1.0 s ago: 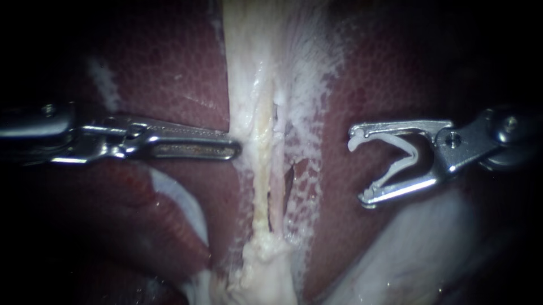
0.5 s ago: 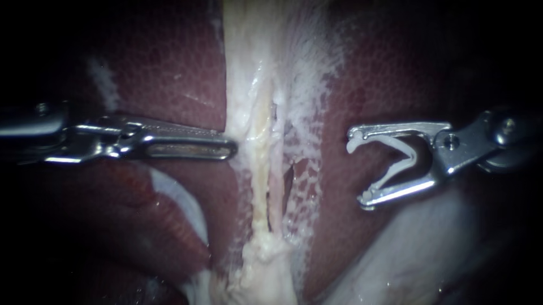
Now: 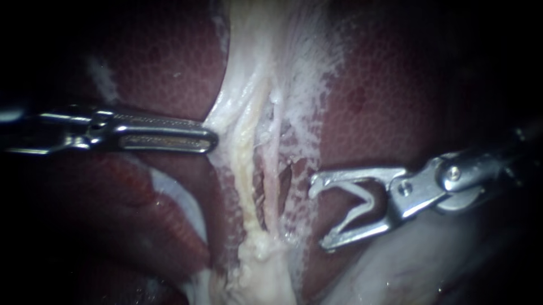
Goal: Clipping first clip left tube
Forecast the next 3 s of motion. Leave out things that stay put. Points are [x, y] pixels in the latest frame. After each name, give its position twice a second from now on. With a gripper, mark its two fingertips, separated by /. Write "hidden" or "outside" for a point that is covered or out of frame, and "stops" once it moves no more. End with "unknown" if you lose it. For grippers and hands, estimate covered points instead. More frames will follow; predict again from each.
white surgical clip: [345, 206] [311, 213] [277, 220] [267, 219] [250, 238] [241, 245] [241, 241]
right gripper: [312, 180]/[326, 248] [281, 189]/[292, 253] [250, 198]/[258, 257] [246, 194]/[249, 252] [224, 216]/[233, 272] [213, 227]/[224, 278] [214, 236]/[220, 262]

